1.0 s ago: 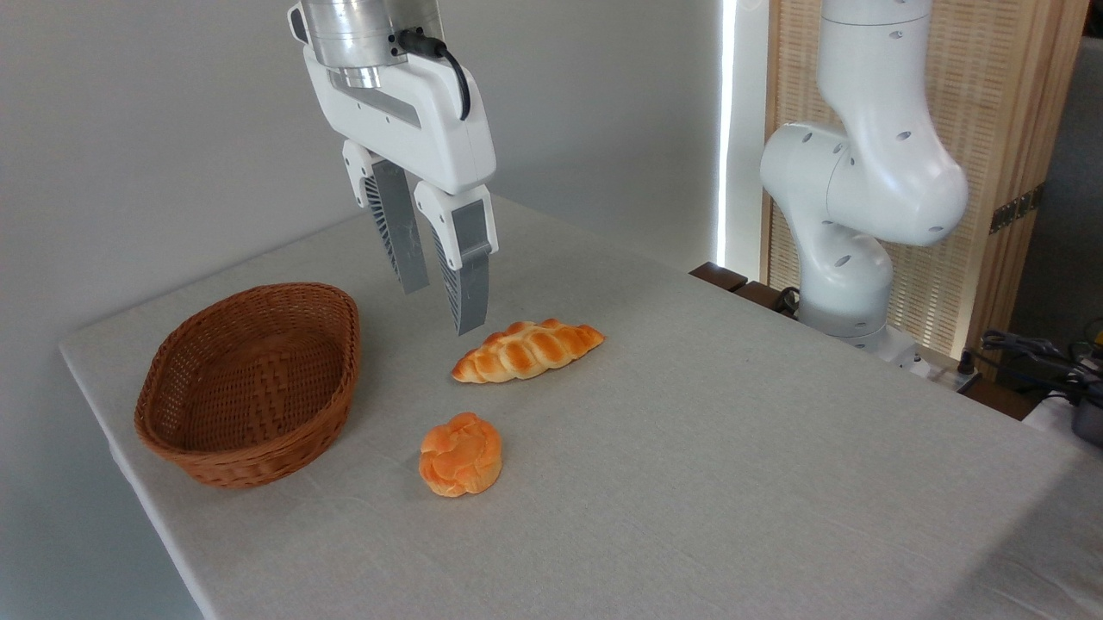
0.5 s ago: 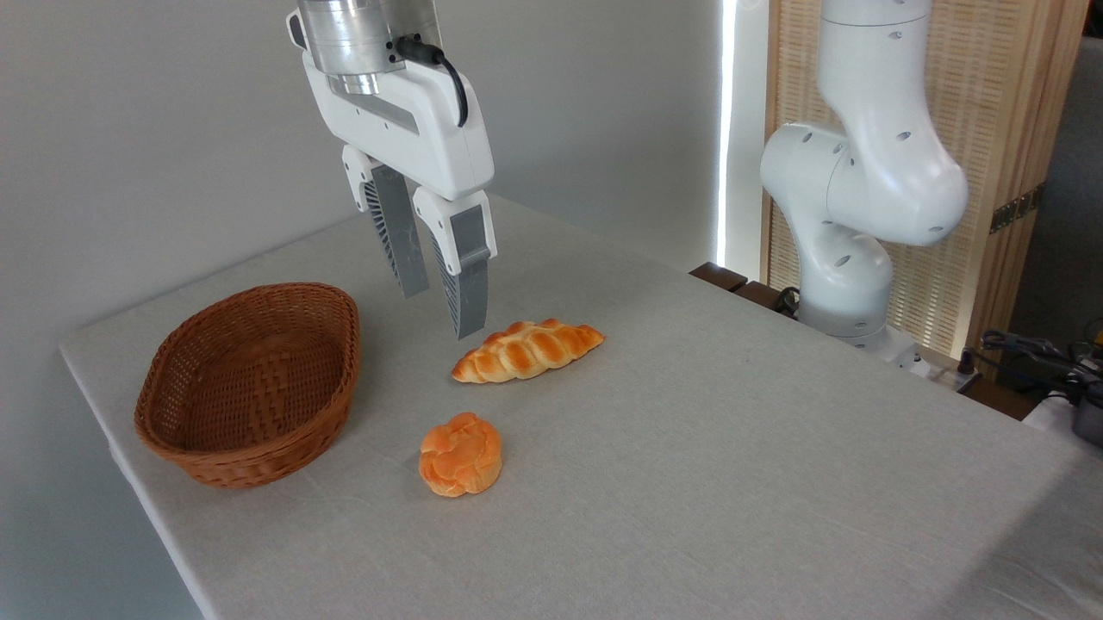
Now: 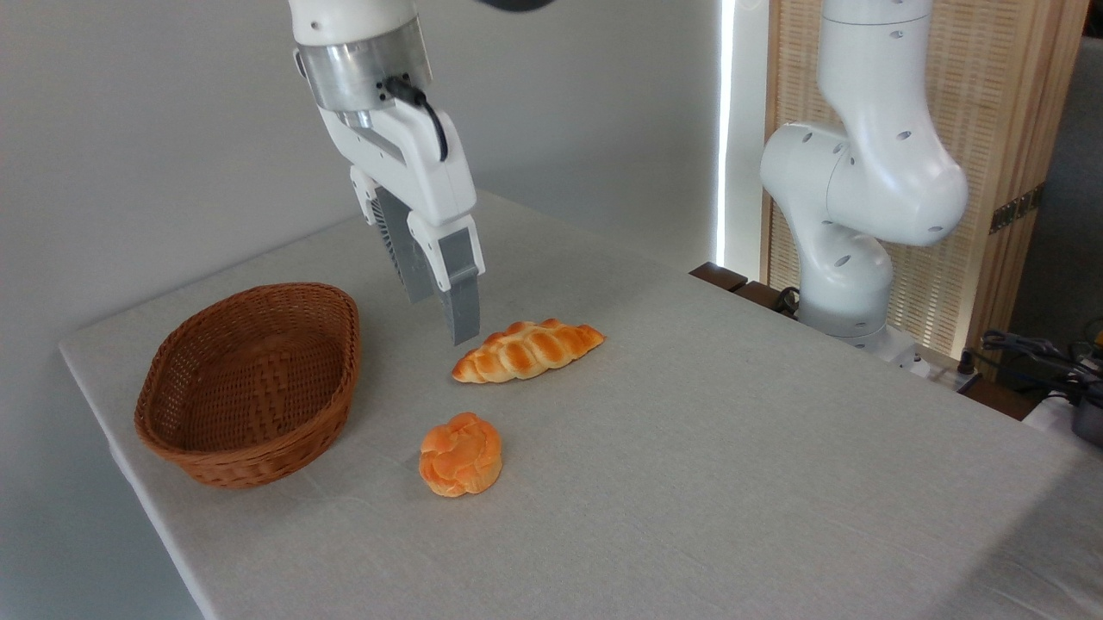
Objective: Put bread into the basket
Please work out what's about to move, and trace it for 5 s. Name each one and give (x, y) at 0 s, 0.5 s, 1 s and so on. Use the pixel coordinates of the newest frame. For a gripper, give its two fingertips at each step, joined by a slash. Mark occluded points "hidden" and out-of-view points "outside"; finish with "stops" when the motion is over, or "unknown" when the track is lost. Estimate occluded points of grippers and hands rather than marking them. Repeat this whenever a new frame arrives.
long braided bread: (527, 351) (527, 351) (526, 347) (521, 331) (521, 335) (521, 335) (513, 321) (461, 312) (342, 307) (268, 315) (265, 328)
white gripper with grey fingers: (422, 298)/(465, 341) (491, 293)/(517, 331) (506, 321)/(525, 359) (504, 339)/(524, 374) (507, 344)/(522, 369) (509, 344)/(519, 361) (501, 327)/(511, 343) (450, 310)/(462, 329) (335, 292)/(351, 319) (251, 277)/(270, 311) (259, 254)/(283, 297)

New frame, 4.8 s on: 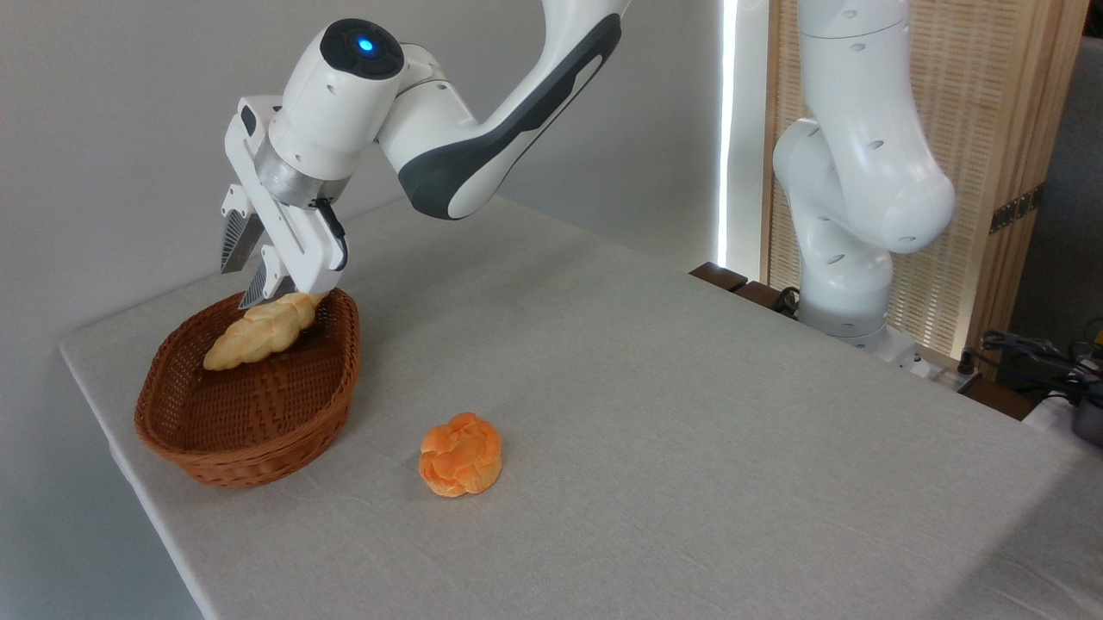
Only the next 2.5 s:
white gripper with grey fingers: (229, 270)/(248, 308) (303, 229)/(334, 279) (381, 255)/(417, 302) (426, 270)/(470, 313) (421, 270)/(472, 309) (417, 269)/(471, 307)

